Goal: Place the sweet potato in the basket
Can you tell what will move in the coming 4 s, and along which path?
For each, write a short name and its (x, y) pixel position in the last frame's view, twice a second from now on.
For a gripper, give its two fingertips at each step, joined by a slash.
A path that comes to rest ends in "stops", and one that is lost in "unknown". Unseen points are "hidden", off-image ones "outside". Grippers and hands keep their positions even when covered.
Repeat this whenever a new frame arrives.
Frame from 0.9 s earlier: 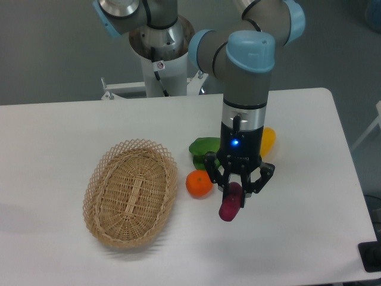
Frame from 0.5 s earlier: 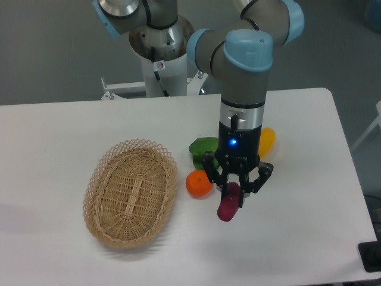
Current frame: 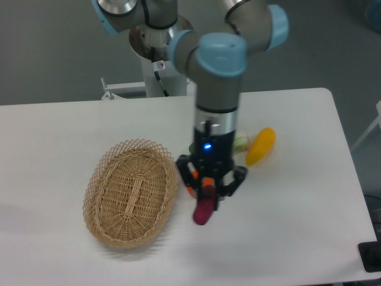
purple sweet potato: (205, 205) (143, 209) (125, 205) (128, 194) (130, 192) stops
gripper: (221, 207)/(204, 203) (156, 208)/(141, 205) (134, 209)/(123, 204) (135, 200)/(126, 192) (136, 197)/(128, 189) (141, 202)/(120, 184) (159, 208)/(133, 192) (225, 186)/(193, 174) (251, 160)/(219, 145)

